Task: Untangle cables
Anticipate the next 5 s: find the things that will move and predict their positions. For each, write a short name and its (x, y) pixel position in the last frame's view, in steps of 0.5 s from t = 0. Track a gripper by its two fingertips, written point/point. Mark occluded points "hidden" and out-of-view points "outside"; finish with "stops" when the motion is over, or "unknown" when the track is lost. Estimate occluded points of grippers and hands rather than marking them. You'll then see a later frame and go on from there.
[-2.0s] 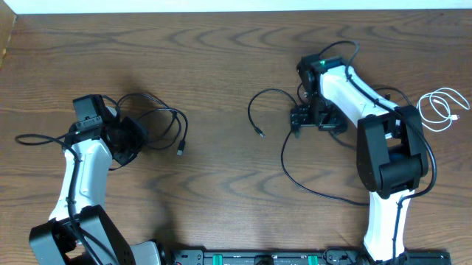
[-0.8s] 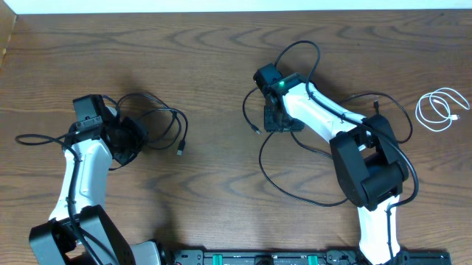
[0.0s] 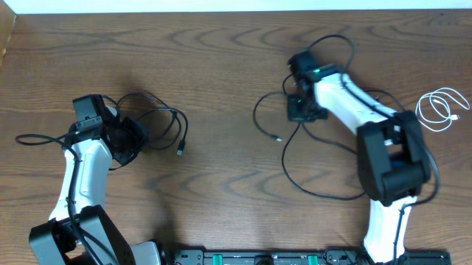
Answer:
long black cable: (334, 137) (347, 118) (363, 133) (378, 128) (385, 119) (386, 118) (387, 118) (389, 118) (394, 118) (401, 114) (403, 113)
robot's right gripper: (302, 117)/(302, 117) (375, 66)/(375, 66) (468, 77)/(468, 77) (449, 76)/outside (386, 89)/(412, 101) (313, 101)/(328, 99) (266, 127)/(276, 118) (270, 140)/(276, 132) (283, 137)/(283, 137) (341, 99)/(341, 99) (357, 105)/(371, 108)

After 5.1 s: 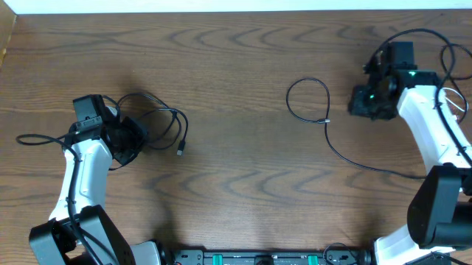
long black cable: (403, 113) (403, 113) (403, 113) (402, 113) (398, 111) (395, 112) (395, 113) (400, 113) (415, 113) (422, 117) (423, 118)
robot's left gripper: (146, 138)/(147, 137) (146, 138)/(147, 137) (146, 138)/(147, 137) (146, 138)/(147, 137) (146, 138)/(147, 137) (146, 138)/(147, 137) (146, 138)/(147, 137) (146, 138)/(147, 137) (146, 138)/(147, 137) (146, 138)/(147, 137) (157, 137)/(159, 135)
robot's right gripper: (348, 107)/(363, 109) (320, 122)/(334, 116) (317, 126)/(331, 119) (315, 124)/(326, 117) (316, 126)/(322, 122) (331, 104)/(331, 104) (296, 117)/(309, 110) (288, 123)/(288, 123) (362, 105)/(362, 105) (384, 124)/(418, 134) (343, 112)/(371, 119)

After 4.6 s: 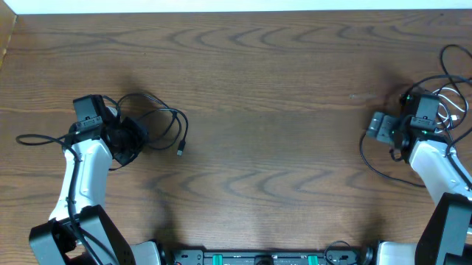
short coiled black cable: (153, 123) (164, 121) (173, 123) (191, 131) (201, 136) (199, 137) (200, 140) (202, 141) (204, 143) (206, 145) (207, 146)
robot's left gripper: (146, 138)/(147, 137) (162, 138)/(168, 133) (184, 141)/(185, 140) (226, 137)/(227, 137) (226, 136)/(244, 126) (182, 135)/(207, 123) (155, 118)/(181, 108) (164, 134)/(190, 128) (172, 146)/(198, 142) (169, 147)/(199, 143) (162, 165)/(191, 157)
robot's right gripper: (375, 122)/(410, 133) (338, 110)/(366, 116) (313, 110)/(340, 110) (304, 110)/(327, 106) (304, 110)/(326, 106) (304, 108)/(325, 108) stops

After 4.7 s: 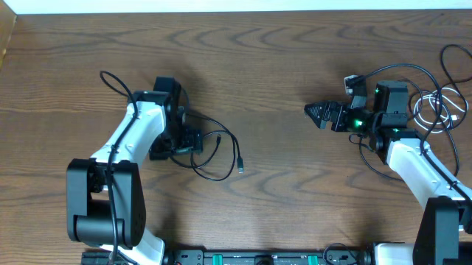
short coiled black cable: (207, 146) (207, 146) (207, 146) (207, 145) (206, 144) (217, 133) (228, 127) (239, 126) (252, 124) (265, 125) (342, 118)
robot's left gripper: (169, 157)/(199, 152) (164, 166)/(188, 157) (172, 170)/(193, 156) (180, 179)/(193, 167) (187, 170)/(188, 170) (193, 139)/(194, 138) (213, 145)/(214, 144) (232, 141)/(232, 140) (235, 138)/(238, 133) (214, 151)/(231, 129) (201, 154)/(221, 133)
robot's right gripper: (306, 107)/(328, 109) (306, 107)/(328, 109) (306, 107)/(328, 109) (306, 107)/(328, 109) (306, 107)/(328, 109) (301, 107)/(317, 105) (259, 140)/(269, 122) (228, 167)/(241, 139) (237, 146)/(237, 146) (258, 130)/(258, 130) (366, 115)/(366, 115)

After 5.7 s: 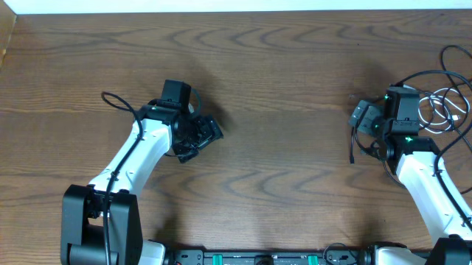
robot's left gripper: (198, 151)/(221, 135) (183, 148)/(214, 135) stops
robot's right gripper: (357, 107)/(391, 121) (343, 105)/(375, 115) (342, 107)/(374, 117) (342, 107)/(374, 117) (342, 107)/(374, 117) (347, 112)/(381, 122) (354, 134)/(390, 141) (354, 150)/(393, 152) (372, 141)/(425, 135) (346, 149)/(387, 145) (348, 149)/(389, 146)

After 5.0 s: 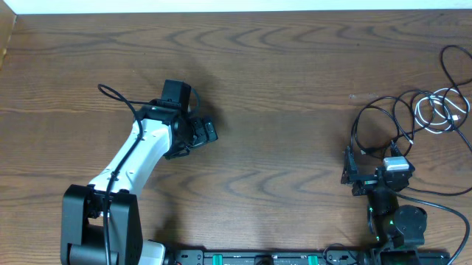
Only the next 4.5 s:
robot's left gripper: (182, 148)/(213, 136) (182, 148)/(213, 136) (182, 148)/(213, 136) (177, 133)/(209, 121) (151, 171)/(188, 159) (150, 181)/(185, 171) (146, 141)/(181, 141) (147, 138)/(186, 145) (153, 148)/(189, 151) (145, 148)/(183, 152)

